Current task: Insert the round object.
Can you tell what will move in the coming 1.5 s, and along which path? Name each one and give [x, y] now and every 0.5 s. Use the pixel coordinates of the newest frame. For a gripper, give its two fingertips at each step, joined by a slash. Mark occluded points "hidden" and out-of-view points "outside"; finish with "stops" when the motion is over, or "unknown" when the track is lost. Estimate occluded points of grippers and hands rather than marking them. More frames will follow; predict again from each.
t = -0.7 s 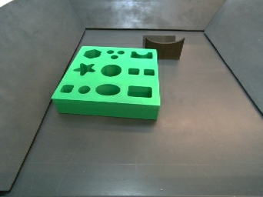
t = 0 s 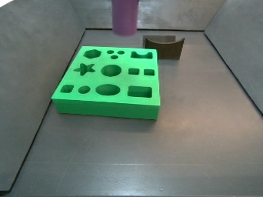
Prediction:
purple cylinder: [125, 5] [118, 29] [108, 48] [110, 50]
robot gripper: outside [104, 26]/[132, 28] [95, 46]/[120, 48] [97, 48]/[122, 50]

